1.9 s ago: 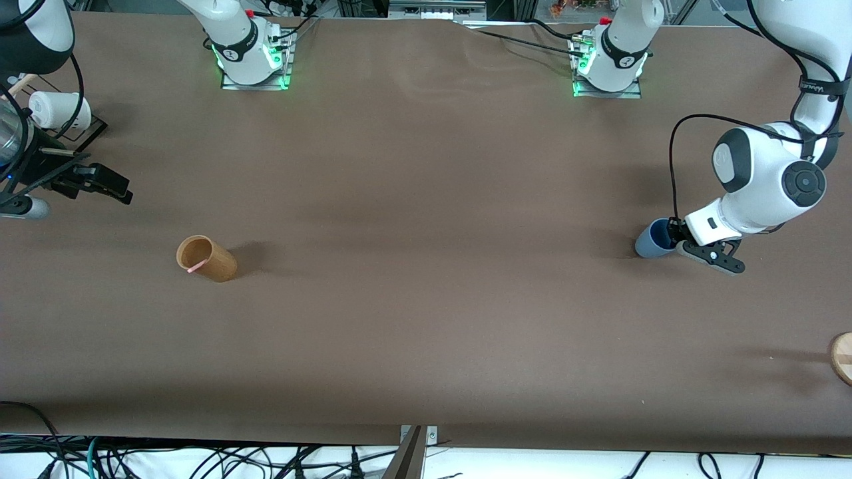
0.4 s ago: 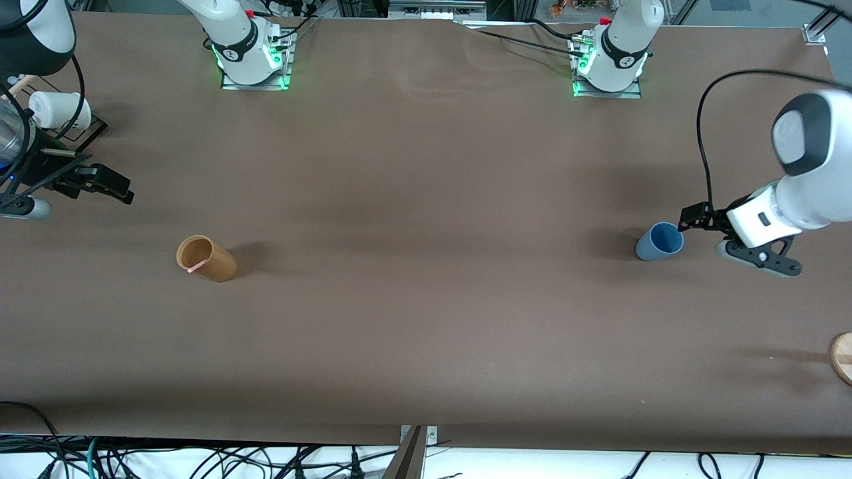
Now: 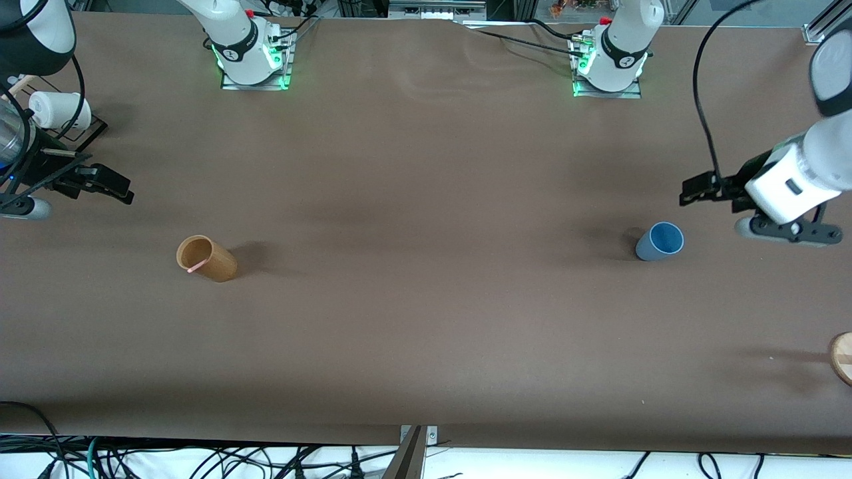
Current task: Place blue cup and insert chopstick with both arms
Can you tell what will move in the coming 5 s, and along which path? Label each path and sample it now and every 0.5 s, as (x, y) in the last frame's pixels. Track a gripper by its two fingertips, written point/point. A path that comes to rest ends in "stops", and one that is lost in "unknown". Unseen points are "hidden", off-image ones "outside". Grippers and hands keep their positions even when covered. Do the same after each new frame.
robot's left gripper: (683, 201)/(731, 207) (710, 160)/(764, 166) (714, 141)/(769, 144) (703, 149)/(757, 153) (693, 154)/(746, 158) stops

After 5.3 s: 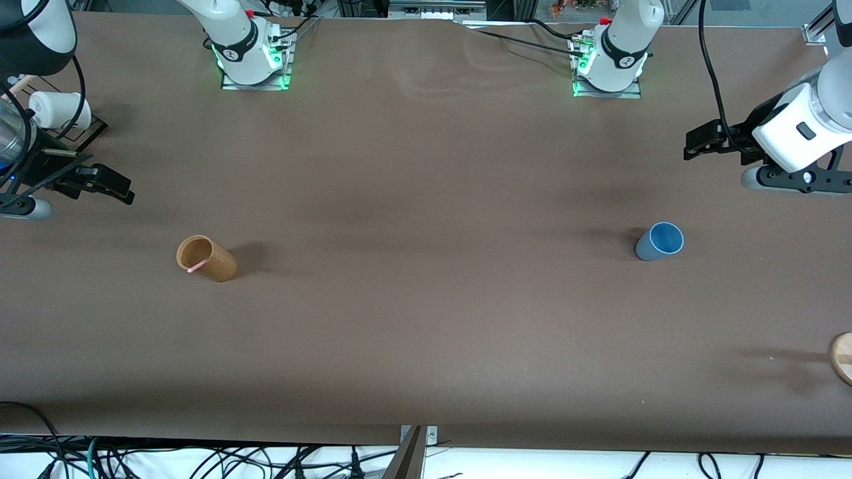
robot's left gripper: (687, 154)/(740, 159) (687, 154)/(740, 159) (687, 154)/(740, 159) (691, 155)/(744, 159) (705, 165)/(756, 167) (701, 177)/(750, 177) (710, 189)/(756, 189) (697, 200)/(742, 200) (685, 209)/(727, 212) (689, 222)/(730, 226) (677, 241)/(716, 245)

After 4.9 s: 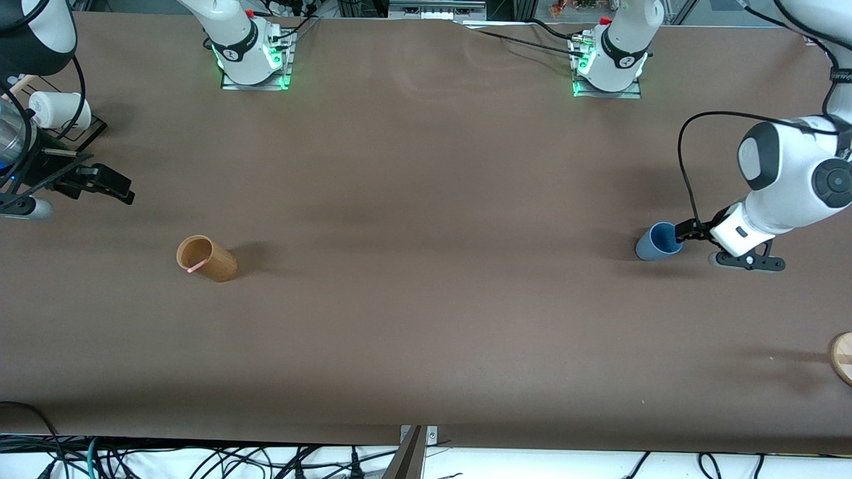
blue cup: (659, 241) (659, 241) (659, 241) (659, 241) (660, 242) (662, 243) (660, 246) (605, 243) (516, 225) (455, 219) (424, 220)
robot's left gripper: (680, 238)/(719, 243) (675, 243)/(713, 247) (670, 242)/(708, 247) (666, 244)/(702, 248) (669, 246)/(691, 249) (679, 247)/(681, 247) (681, 250)/(683, 250) (621, 246)/(623, 246) (532, 225)/(535, 225) (464, 211)/(466, 211) (432, 215)/(434, 215)

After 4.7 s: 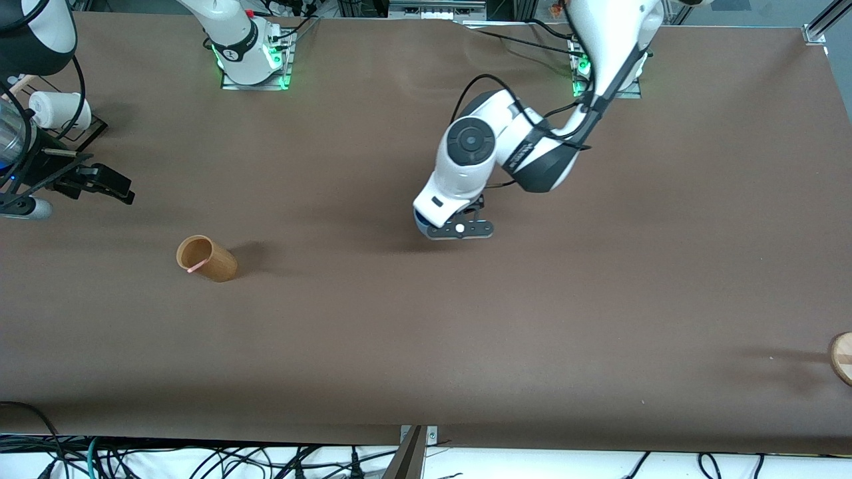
blue cup: (431, 220) (417, 221) (403, 223) stops
robot's left gripper: (446, 213)/(449, 213) (425, 217)/(427, 217) (412, 221)/(414, 220) (411, 223)/(413, 222) (410, 226)/(418, 224) (396, 229)/(424, 224) (411, 228)/(452, 224) (483, 222)/(531, 219) (612, 209)/(666, 213) (698, 188)/(753, 193) (710, 162)/(765, 169)
robot's right gripper: (81, 194)/(130, 199) (81, 194)/(130, 199) (81, 194)/(130, 199) (99, 200)/(148, 203) (156, 217)/(205, 213) (175, 253)/(223, 243) (168, 280)/(213, 266) (164, 289)/(207, 274) (178, 287)/(203, 278) (187, 285)/(197, 281) (193, 283)/(195, 282)

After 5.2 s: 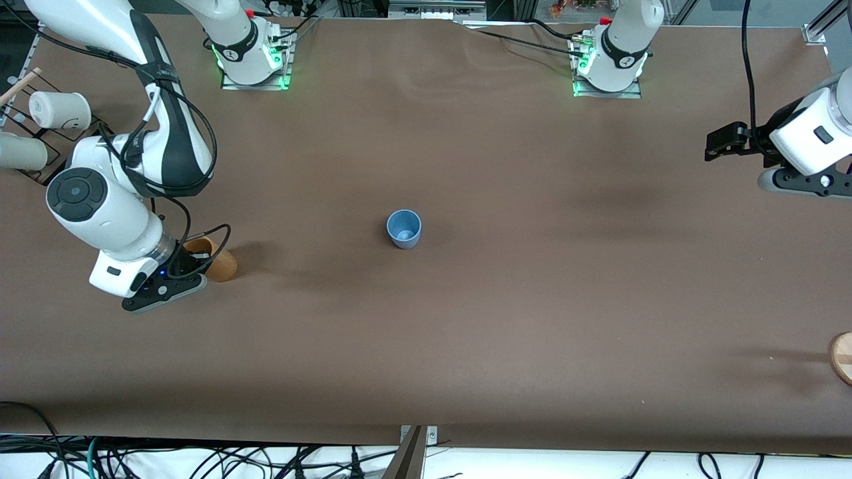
pink chopstick: hidden hidden hidden hidden (200, 265) (200, 265) (200, 265) (200, 265) (198, 263) (197, 257) (221, 239)
robot's right gripper: (194, 283)/(194, 283) (193, 284)/(193, 284) (181, 288)/(203, 281) (176, 289)/(215, 274) (180, 274)/(211, 262) (185, 273)/(207, 265) (192, 272)/(201, 268) (193, 273)/(197, 271) (185, 274)/(189, 272) (183, 268)/(188, 266) (209, 245)/(214, 242)

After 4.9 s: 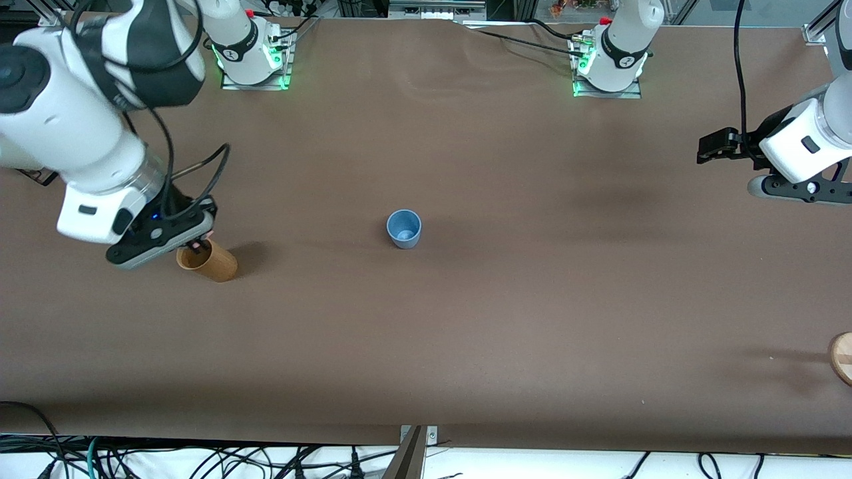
pink chopstick: (204, 242) (292, 224) (355, 218) (387, 222) (394, 231) (397, 234) (400, 234) (404, 226) (406, 213) stops
robot's right gripper: (198, 249)/(203, 246) (291, 229)/(296, 228) (345, 225)/(350, 224) (379, 226)/(384, 224) (383, 238)/(388, 237) (387, 242)/(391, 241) (394, 242)/(398, 242) (393, 242)/(402, 241) (373, 238)/(413, 231) (329, 209)/(376, 205) (267, 210)/(315, 204)

